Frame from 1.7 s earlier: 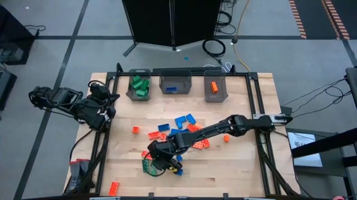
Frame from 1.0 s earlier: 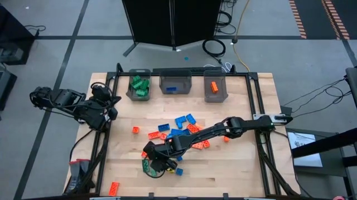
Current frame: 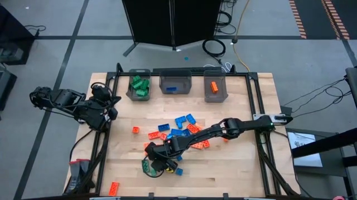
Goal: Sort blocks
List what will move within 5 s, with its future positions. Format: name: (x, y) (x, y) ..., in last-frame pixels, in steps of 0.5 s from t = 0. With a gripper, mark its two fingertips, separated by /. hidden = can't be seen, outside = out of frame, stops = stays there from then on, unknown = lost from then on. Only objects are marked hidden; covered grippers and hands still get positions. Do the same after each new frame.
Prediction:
green brick: hidden hidden hidden hidden hidden hidden (133, 85) (132, 75) (134, 81) (137, 85) (137, 86)
robot's right gripper: (159, 165)/(153, 159) (160, 162)/(157, 159) (158, 157)/(155, 154) (153, 148)/(151, 144) (148, 131)/(146, 127) (139, 109)/(139, 104) (131, 84)/(132, 80) (132, 73)/(134, 70) (137, 82)/(139, 80) (141, 82)/(144, 80) (140, 82)/(145, 80)

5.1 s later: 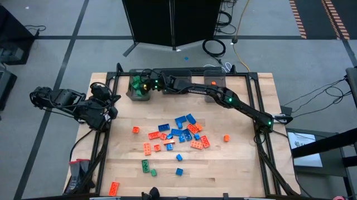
robot's right gripper: (140, 82)/(145, 80) (128, 94)/(130, 90) (140, 151)/(137, 145) (148, 159)/(143, 154) (147, 163)/(138, 159) (144, 164)/(136, 159) (155, 151)/(148, 146) (159, 153)/(151, 149) (145, 159)/(137, 153) (149, 162)/(141, 155) (149, 162)/(141, 156)

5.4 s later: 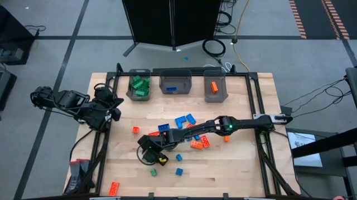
long green brick: hidden hidden hidden (139, 141) (137, 121) (134, 91) (136, 69) (139, 69) (140, 72) (137, 79) (137, 80)
robot's right gripper: (150, 160)/(143, 153) (149, 158)/(147, 155) (146, 153)/(144, 148) (142, 143)/(140, 138) (139, 130)/(139, 125) (132, 91)/(134, 87) (136, 65)/(139, 63) (139, 66)/(141, 66) (140, 71)/(143, 70) (137, 81)/(139, 80) (137, 85)/(140, 84)

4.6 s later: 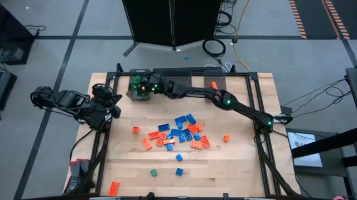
robot's left gripper: (122, 96)/(122, 96) (122, 96)/(122, 96) (122, 96)/(122, 96) (122, 96)/(122, 96) (122, 96)/(122, 96) (121, 97)/(121, 97) (121, 97)/(121, 97) (122, 101)/(122, 101) (123, 107)/(123, 107) stops
robot's right gripper: (137, 82)/(139, 82) (137, 84)/(140, 83) (135, 87)/(139, 84) (133, 87)/(137, 82) (137, 77)/(142, 70) (160, 126)/(159, 118) (155, 167)/(150, 159) (146, 178)/(143, 167) (149, 182)/(147, 168) (150, 180)/(148, 167) (153, 176)/(152, 169)

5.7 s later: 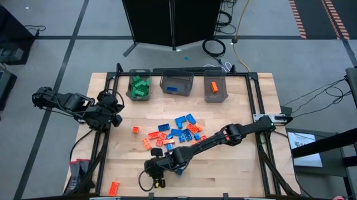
small green brick: hidden (140, 143) (137, 123) (134, 94) (135, 84) (135, 85) (135, 86) (134, 87) stops
robot's right gripper: (149, 174)/(148, 169) (142, 156)/(142, 151) (135, 125)/(136, 121) (133, 90)/(135, 86) (137, 75)/(140, 73) (139, 79)/(142, 77) (139, 81)/(142, 79) (139, 81)/(142, 80) (135, 83)/(141, 80) (131, 93)/(132, 88) (166, 147)/(167, 138)

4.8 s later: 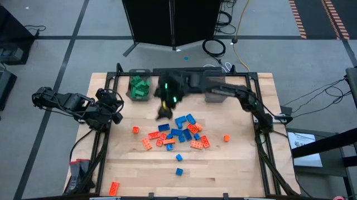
long red brick: (114, 189) (114, 189) (114, 189) (114, 189) (114, 189) (116, 189) (117, 188) hidden hidden hidden (146, 135)
small red brick: (160, 143) (160, 143) (160, 143) (160, 143) (160, 143) (160, 143) (160, 143) (160, 143) (163, 139) (166, 134) (168, 131)
small red brick: (163, 136) (163, 136) (163, 136) (163, 136) (163, 136) (163, 136) (163, 136) (163, 136) (165, 132) (167, 127) (168, 124)
long blue brick: (163, 127) (163, 127) (163, 127) (163, 127) (163, 127) (163, 127) (163, 127) (163, 127) (163, 124) (163, 121) (163, 119)
long orange brick: (169, 141) (169, 141) (169, 141) (169, 141) (169, 141) (169, 141) (169, 141) (169, 141) (173, 143) (178, 145) (181, 146)
small blue brick: (170, 136) (170, 136) (170, 136) (170, 136) (170, 136) (170, 136) (170, 136) (170, 136) (172, 136) (175, 135) (177, 135)
robot's left gripper: (123, 102)/(123, 102) (125, 107)/(125, 107) (132, 141)/(132, 141) (114, 175)/(114, 175) (106, 192)/(106, 192) (104, 193)/(104, 193) (117, 187)/(117, 187) (137, 167)/(137, 167) (161, 143)/(161, 143) (157, 125)/(157, 125) (127, 123)/(127, 123)
robot's right gripper: (155, 120)/(157, 113) (174, 175)/(174, 163) (189, 192)/(190, 179) (192, 192)/(193, 179) (190, 192)/(191, 179) (187, 191)/(189, 179) (190, 190)/(191, 178) (191, 189)/(192, 177) (188, 170)/(192, 159) stops

